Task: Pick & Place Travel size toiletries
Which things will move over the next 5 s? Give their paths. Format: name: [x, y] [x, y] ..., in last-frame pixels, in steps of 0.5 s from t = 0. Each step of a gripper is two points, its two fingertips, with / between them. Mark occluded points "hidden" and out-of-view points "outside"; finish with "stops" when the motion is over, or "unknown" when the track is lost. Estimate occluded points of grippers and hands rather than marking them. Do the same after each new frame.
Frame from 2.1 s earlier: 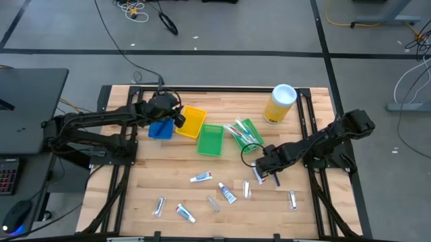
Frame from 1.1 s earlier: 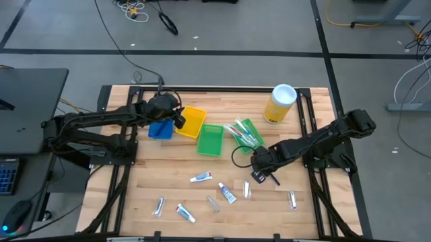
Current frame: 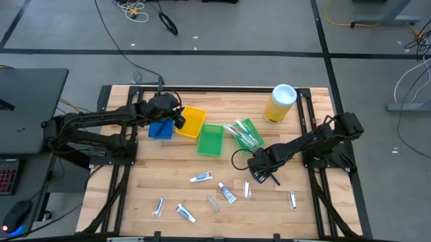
dark blue razor: [273, 177] [259, 164] [245, 151] [230, 138] [213, 138] [211, 135] [211, 133] [211, 133] [211, 133] [210, 129] [209, 125]
robot's left gripper: [181, 104]/[184, 108] [181, 104]/[184, 108] [181, 104]/[184, 108] [196, 118]/[197, 122] [202, 132]/[202, 137] [203, 132]/[203, 137] [215, 130]/[215, 140] [218, 133]/[219, 138] [218, 134]/[218, 135] [217, 132]/[217, 133] [205, 119]/[205, 120]
robot's right gripper: [265, 172]/[269, 168] [266, 171]/[267, 170] [261, 165]/[261, 164] [227, 136]/[228, 134] [211, 136]/[211, 135] [209, 131]/[210, 130] [209, 132]/[209, 131] [209, 133]/[210, 131] [209, 132]/[210, 130] [211, 135]/[212, 128] [218, 136]/[220, 130]

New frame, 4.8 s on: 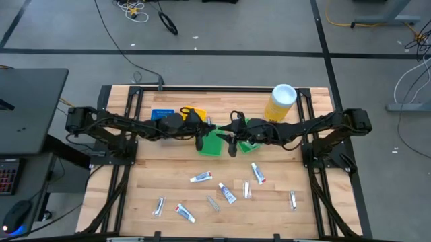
dark blue razor: [209, 125] hidden hidden hidden hidden hidden hidden [161, 126] stops
robot's left gripper: [215, 126]/[216, 127] [181, 114]/[182, 115] [171, 118]/[172, 118] [166, 117]/[167, 118] [167, 115]/[168, 116] [167, 117]/[168, 117] [166, 119]/[167, 120] [167, 120]/[168, 121] [167, 121]/[169, 122] [165, 118]/[170, 122] [181, 126]/[184, 130]
robot's right gripper: [216, 135]/[218, 129] [221, 127]/[224, 122] [220, 127]/[223, 121] [220, 127]/[223, 121] [220, 127]/[223, 121] [220, 127]/[223, 122] [220, 127]/[223, 122] [219, 130]/[221, 124] [217, 130]/[220, 125] [218, 128]/[220, 123] [221, 136]/[224, 129]

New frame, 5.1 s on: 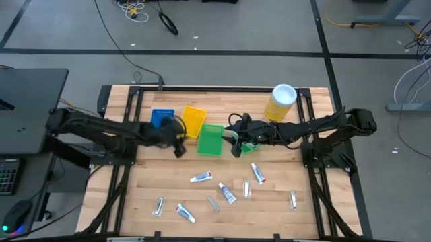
small toothpaste tube: [201, 177] [201, 177] [201, 177] [201, 177] [201, 177] [201, 177] [201, 177] [201, 177] [201, 178] [198, 170] [192, 134]
robot's left gripper: [187, 133]/[189, 138] [197, 169]/[198, 174] [196, 172]/[197, 180] [197, 170]/[198, 179] [200, 173]/[201, 184] [198, 173]/[200, 184] [199, 174]/[200, 184] [198, 177]/[199, 185] [199, 179]/[200, 184] [197, 169]/[198, 174] [189, 130]/[193, 133]

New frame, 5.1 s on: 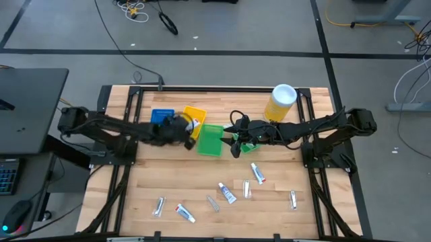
small toothpaste tube: [185, 213] [185, 213] [185, 213] [185, 213] [185, 213] [186, 212] [187, 211] [192, 201] [195, 181] [193, 150] [191, 120]
robot's left gripper: [189, 127]/[192, 130] [189, 121]/[194, 125] [196, 125]/[201, 133] [192, 181]/[189, 191] [191, 202]/[188, 212] [192, 208]/[187, 220] [193, 209]/[189, 218] [196, 204]/[194, 209] [203, 179]/[204, 185] [200, 138]/[203, 143] [192, 116]/[196, 119]

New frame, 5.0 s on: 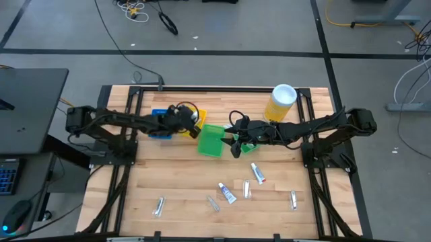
robot's left gripper: [192, 116]/[196, 119] [188, 115]/[193, 119] [200, 116]/[205, 120] [205, 134]/[208, 140] [204, 149]/[206, 155] stops
robot's right gripper: [221, 139]/[224, 131] [221, 139]/[224, 131] [221, 140]/[224, 132] [223, 160]/[223, 150] [221, 183]/[220, 172] [220, 185]/[219, 174] [223, 185]/[223, 175] [231, 202]/[230, 191] [232, 203]/[231, 191] [234, 202]/[234, 190] [224, 193]/[226, 182]

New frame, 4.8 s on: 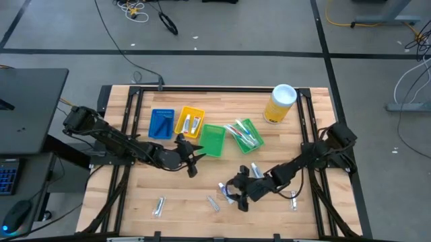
robot's left gripper: [203, 148]/[206, 154] [205, 147]/[207, 153] [205, 147]/[207, 153] [205, 146]/[207, 153] [205, 146]/[207, 153] [205, 144]/[207, 151] [205, 143]/[208, 149] [206, 142]/[208, 149] [206, 142]/[208, 149] [203, 138]/[205, 145] [197, 134]/[199, 140]
robot's right gripper: [226, 197]/[227, 185] [222, 193]/[225, 183] [220, 197]/[223, 187] [223, 194]/[226, 184] [222, 191]/[226, 182] [224, 187]/[226, 182] [225, 191]/[226, 183] [228, 188]/[229, 179] [229, 186]/[229, 180] [227, 186]/[228, 180] [222, 177]/[223, 171]

